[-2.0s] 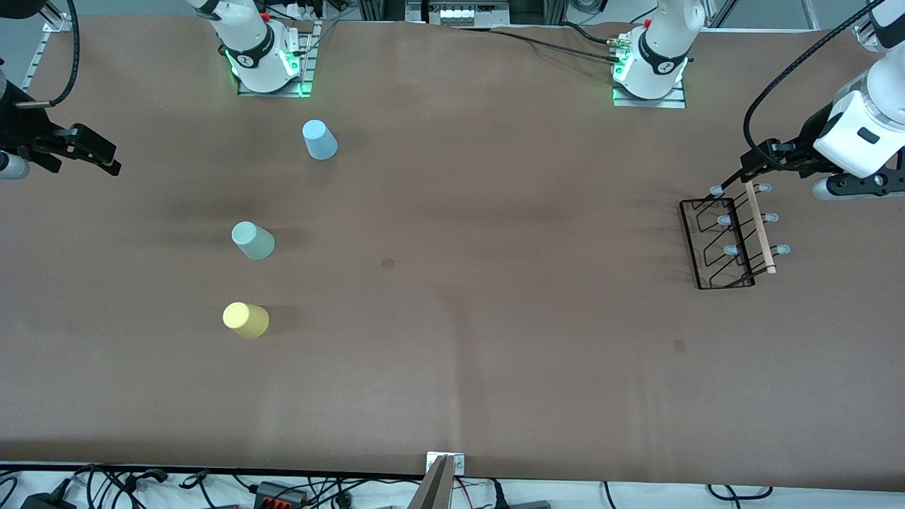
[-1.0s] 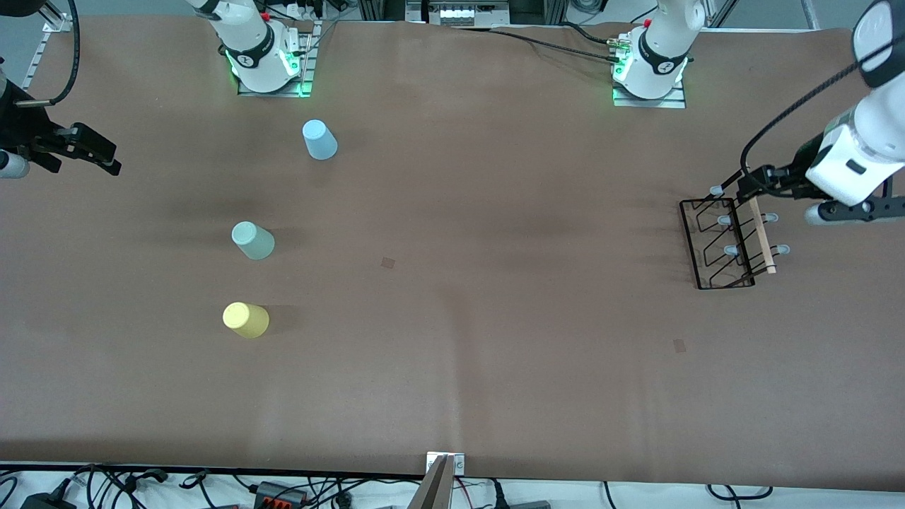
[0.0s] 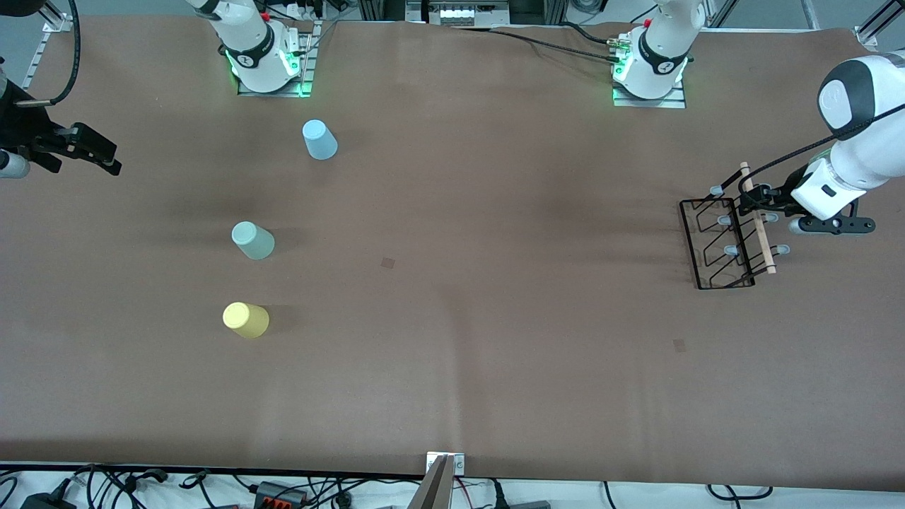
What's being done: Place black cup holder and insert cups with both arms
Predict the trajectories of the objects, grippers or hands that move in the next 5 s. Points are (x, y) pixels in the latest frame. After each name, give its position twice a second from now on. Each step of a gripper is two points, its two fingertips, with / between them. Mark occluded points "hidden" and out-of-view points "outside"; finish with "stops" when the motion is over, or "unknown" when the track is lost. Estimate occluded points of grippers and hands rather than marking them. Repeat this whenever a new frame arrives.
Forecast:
black wire cup holder with wooden handle: (730, 236) (730, 236) (730, 236) (729, 236) (726, 235) (723, 227) (682, 213) (607, 210) (527, 210) (473, 211) (462, 211)
robot's left gripper: (743, 212)/(785, 214) (742, 208)/(783, 209) (739, 209)/(773, 209) (741, 209)/(761, 209) (747, 209)/(753, 209) (744, 204)/(751, 204) (707, 187)/(715, 187) (614, 177)/(621, 178) (520, 189)/(527, 190) (465, 181)/(472, 182) (449, 183)/(455, 183)
robot's right gripper: (61, 168)/(116, 171) (61, 168)/(116, 171) (103, 192)/(154, 193) (122, 206)/(172, 205) (127, 210)/(176, 209) (130, 214)/(179, 213) (134, 216)/(182, 215) (148, 223)/(195, 221) (197, 239)/(239, 237) (204, 242)/(245, 241) (217, 238)/(255, 240)

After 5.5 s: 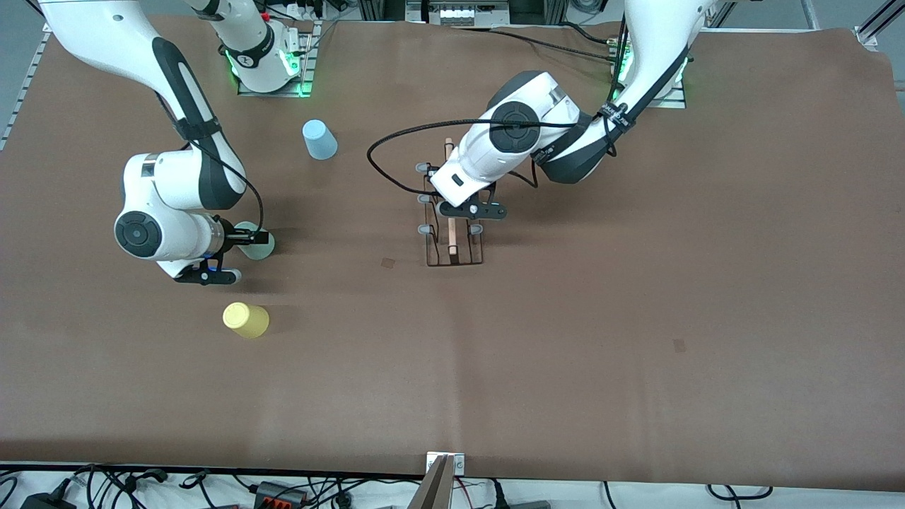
robot's left gripper: (448, 184)/(454, 184) (447, 183)/(454, 183) (445, 183)/(454, 183) (443, 182)/(465, 180) (508, 190)/(540, 185) (640, 188)/(680, 181) (708, 188)/(755, 186) (712, 194)/(766, 189) (717, 189)/(773, 182) stops
robot's right gripper: (223, 236)/(261, 238) (225, 233)/(262, 235) (226, 233)/(263, 235) (233, 233)/(259, 234) (226, 239)/(252, 239) (250, 231)/(280, 225) (349, 187)/(378, 178) (388, 171)/(415, 160) (398, 165)/(425, 155) stops

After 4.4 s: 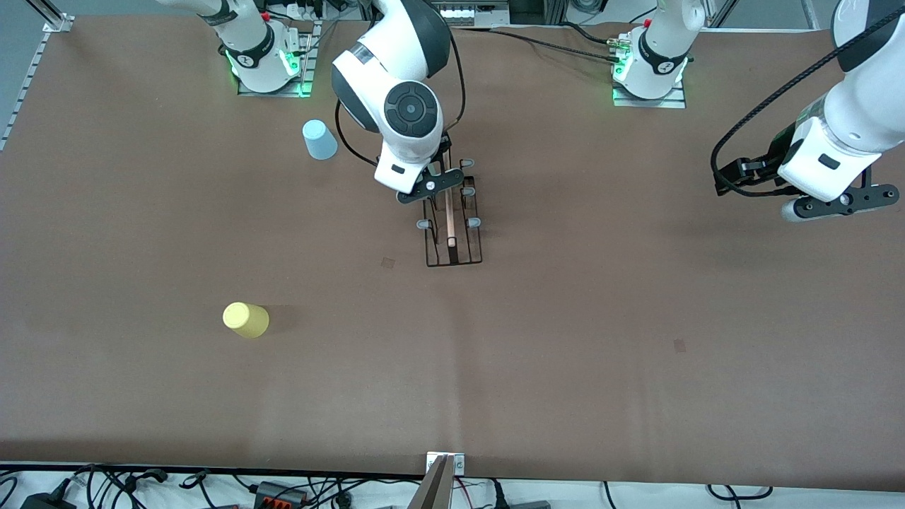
robot's left gripper: (721, 190)/(773, 181) (720, 190)/(772, 181) (720, 189)/(772, 181) (720, 189)/(772, 180) (720, 189)/(772, 180) (717, 188)/(769, 179) (717, 188)/(769, 179) (724, 188)/(776, 180) (724, 186)/(778, 182) (739, 186)/(793, 184) (751, 188)/(805, 184)
robot's right gripper: (400, 167)/(427, 157) (400, 166)/(427, 157) (401, 165)/(427, 156) (402, 164)/(429, 154) (401, 164)/(427, 155) (399, 162)/(425, 153) (401, 168)/(427, 159) (402, 173)/(431, 163) (395, 182)/(437, 170) (288, 225)/(337, 226) (211, 280)/(258, 290)

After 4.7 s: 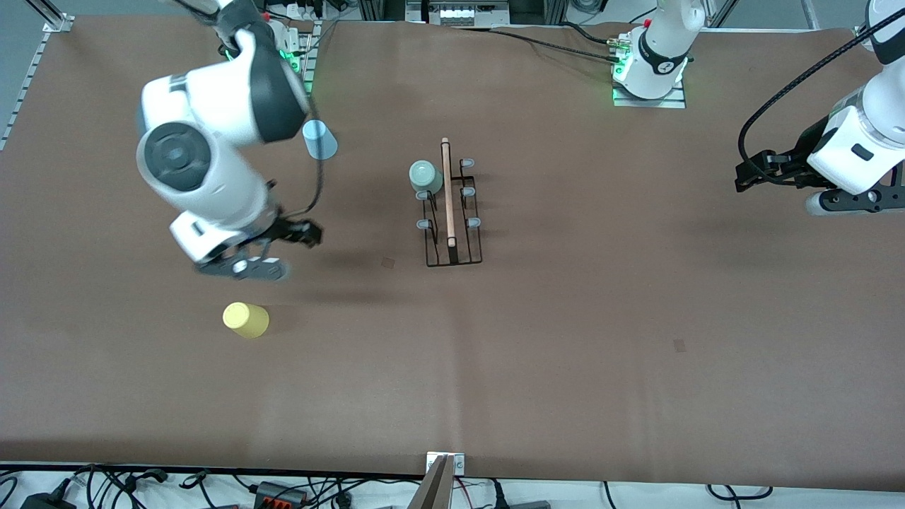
yellow cup: (246, 320) (246, 320) (246, 320) (246, 320) (246, 320) (246, 319) (249, 317) (279, 306) (352, 275) (410, 240) (428, 230)
robot's left gripper: (740, 186)/(794, 184) (760, 189)/(813, 184) stops
robot's right gripper: (258, 239)/(307, 244) (203, 292)/(248, 303) (201, 311)/(243, 321) (202, 316)/(241, 324) (212, 316)/(250, 320) (217, 316)/(254, 320) (224, 314)/(250, 317) (251, 303)/(279, 301) (329, 276)/(359, 268) (392, 247)/(421, 235) (408, 238)/(436, 227)

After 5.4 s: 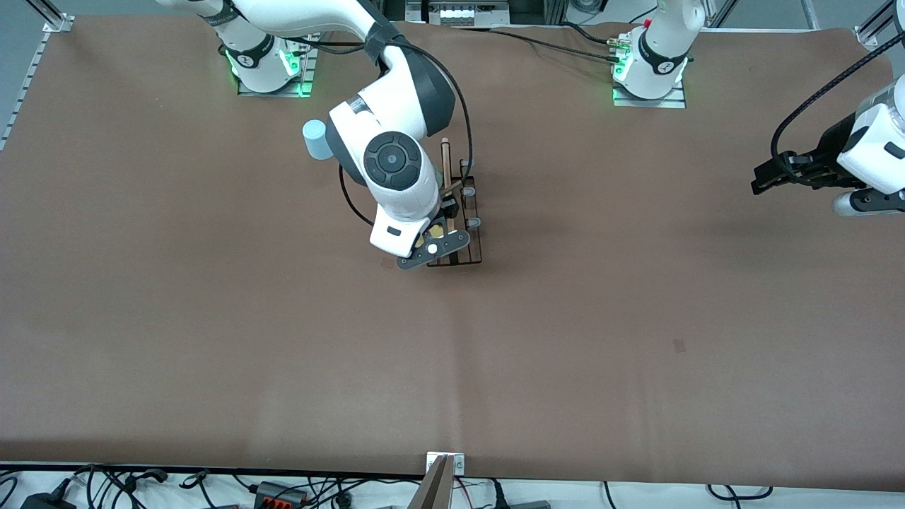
robot's right gripper: (410, 235)/(438, 224) (406, 235)/(433, 224) (405, 234)/(432, 223) (407, 233)/(434, 222) (410, 230)/(436, 220) (412, 235)/(438, 224) (406, 237)/(446, 222) (363, 244)/(410, 232) (278, 268)/(330, 266) (197, 289)/(249, 291) (149, 280)/(202, 287)

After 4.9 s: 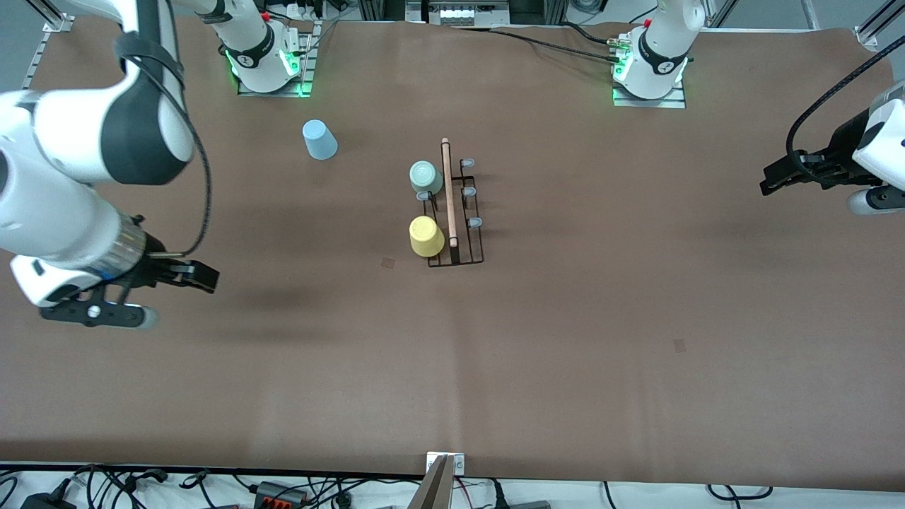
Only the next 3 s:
robot's right gripper: (157, 282)/(210, 288) (132, 277)/(185, 284) (71, 267)/(123, 277) (31, 243)/(88, 248) (54, 205)/(109, 208) (49, 184)/(105, 186) (54, 190)/(109, 193)

